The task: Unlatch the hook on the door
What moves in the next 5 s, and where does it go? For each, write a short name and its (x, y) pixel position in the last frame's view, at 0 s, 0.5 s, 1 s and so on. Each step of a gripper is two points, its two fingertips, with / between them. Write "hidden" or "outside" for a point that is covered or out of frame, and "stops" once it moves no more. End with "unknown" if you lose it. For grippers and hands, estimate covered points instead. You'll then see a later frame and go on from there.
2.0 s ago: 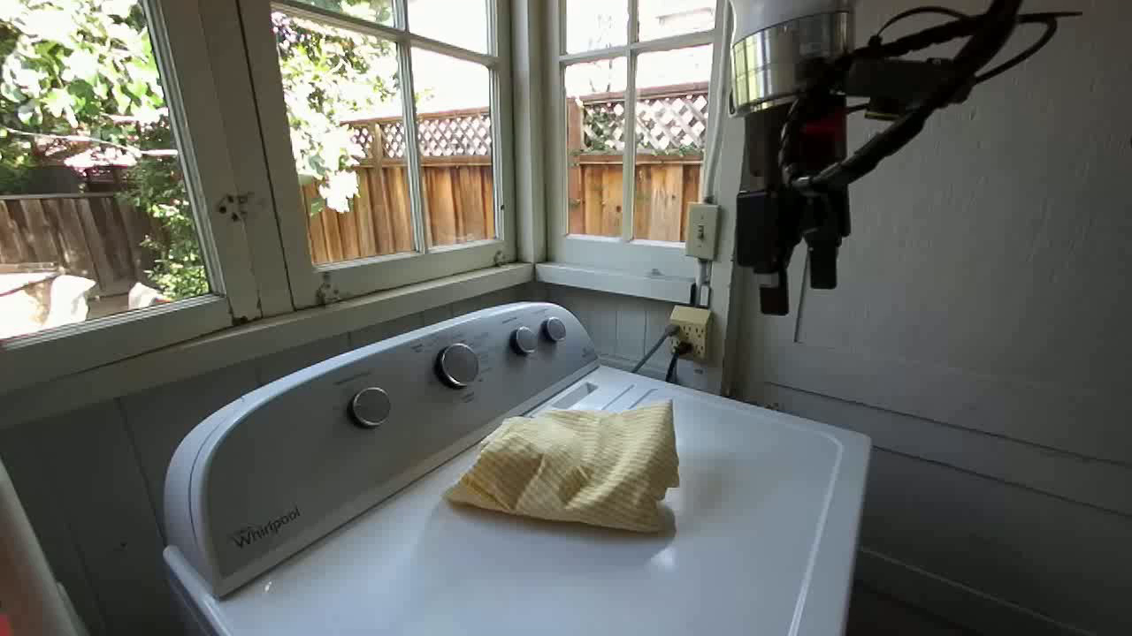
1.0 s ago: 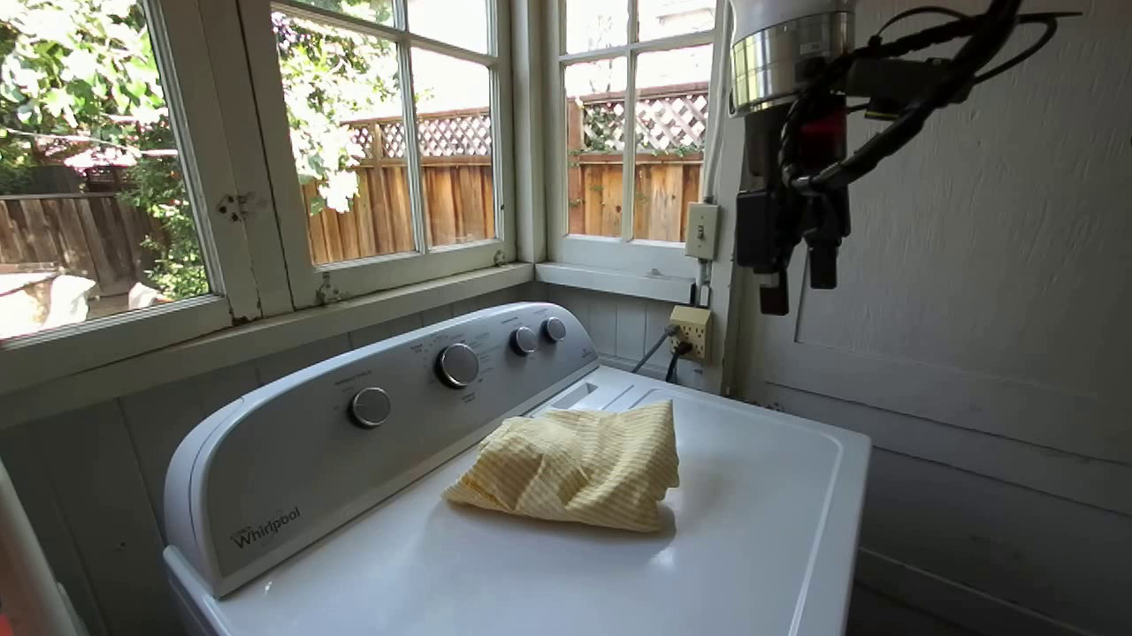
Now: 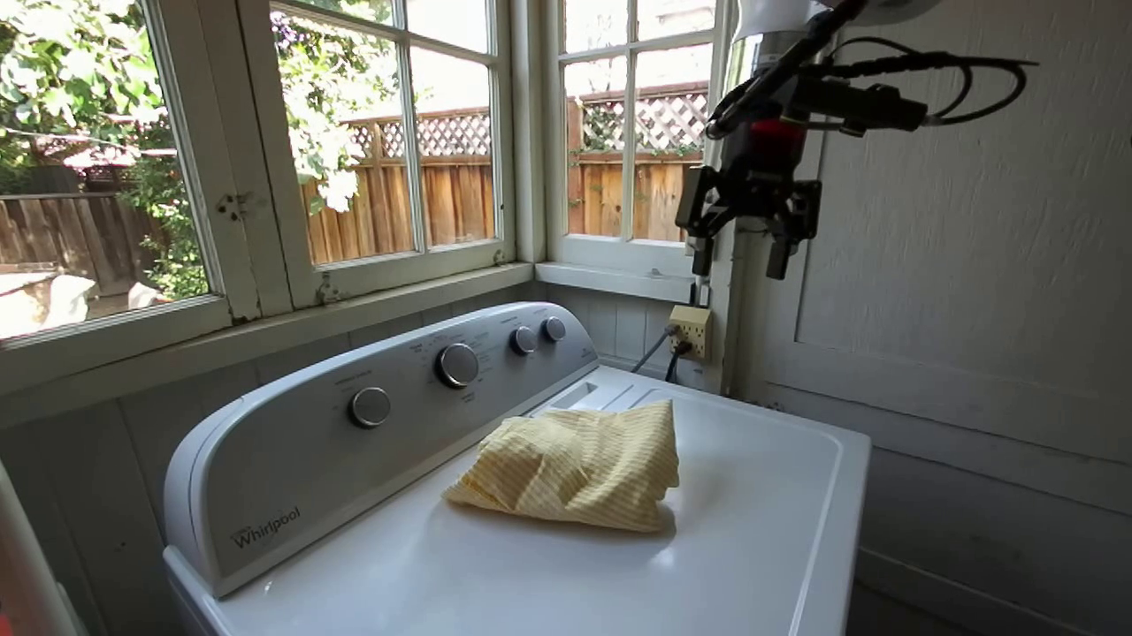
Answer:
gripper: (772, 277)/(704, 274) (767, 265)/(700, 244) (730, 268)/(678, 233) (722, 263)/(674, 226) (734, 241)/(700, 201) (755, 238)/(738, 194) (753, 231)/(740, 186) (768, 234)/(757, 190) (776, 234)/(772, 189) (769, 249)/(767, 203) (757, 248)/(759, 202)

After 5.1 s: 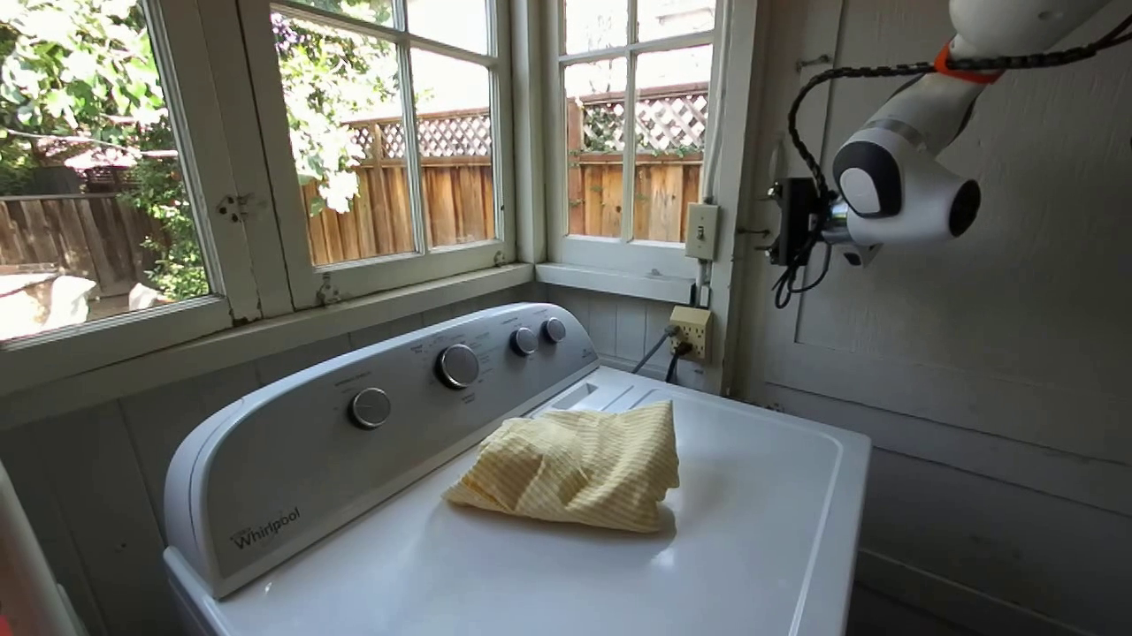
gripper: (758, 247)/(760, 202) (761, 244)/(763, 200) (777, 239)/(778, 199) (770, 244)/(770, 214) (757, 252)/(756, 225) stops

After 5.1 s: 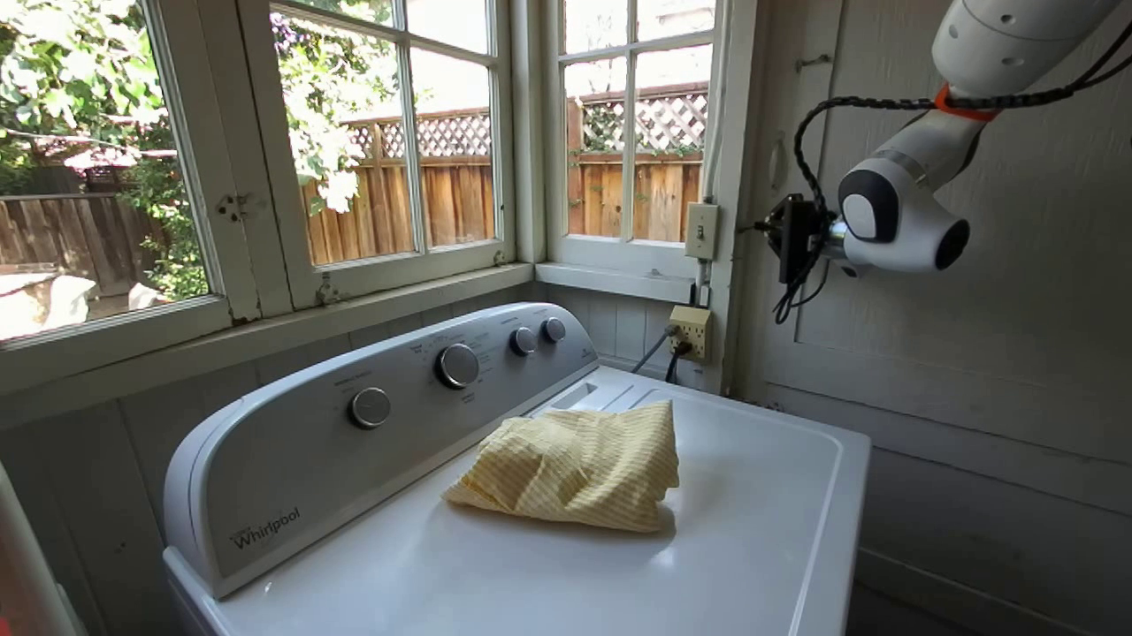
gripper: (757, 228)/(757, 226) (761, 212)/(761, 211) (766, 213)/(766, 203) (753, 205)/(753, 205) (764, 209)/(764, 208) (766, 216)/(766, 215) (762, 220)/(762, 220) (764, 226)/(764, 225) (772, 233)/(772, 233) stops

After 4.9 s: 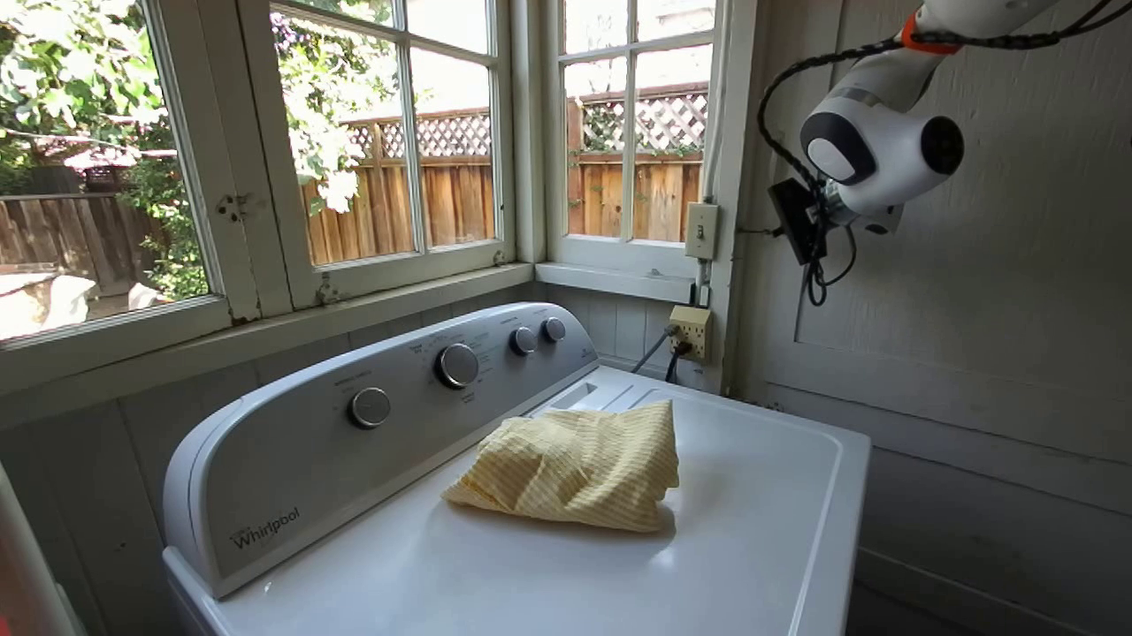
gripper: (777, 235)/(777, 234) (764, 230)/(764, 229) (783, 251)/(782, 251) (831, 277)/(831, 277) (843, 282)/(842, 282) (852, 275)/(851, 275) (852, 257)/(852, 257) (811, 194)/(811, 193) (783, 183)/(782, 183) (788, 197)/(787, 197) (794, 197)/(794, 197)

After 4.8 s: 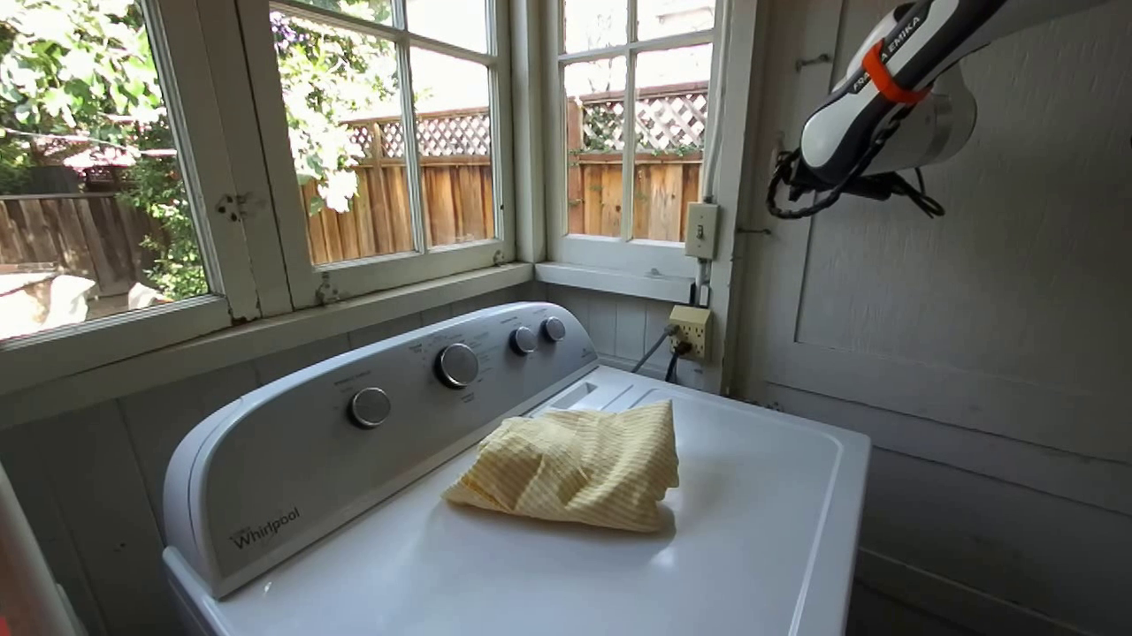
gripper: (794, 198)/(794, 198) (790, 197)/(790, 197) (782, 201)/(781, 201) (767, 214)/(767, 214) (758, 222)/(758, 222) (757, 227)/(756, 227) (767, 228)/(766, 228) (782, 233)/(782, 233) (863, 198)/(843, 208) (892, 158)/(843, 179) (849, 186)/(800, 197)

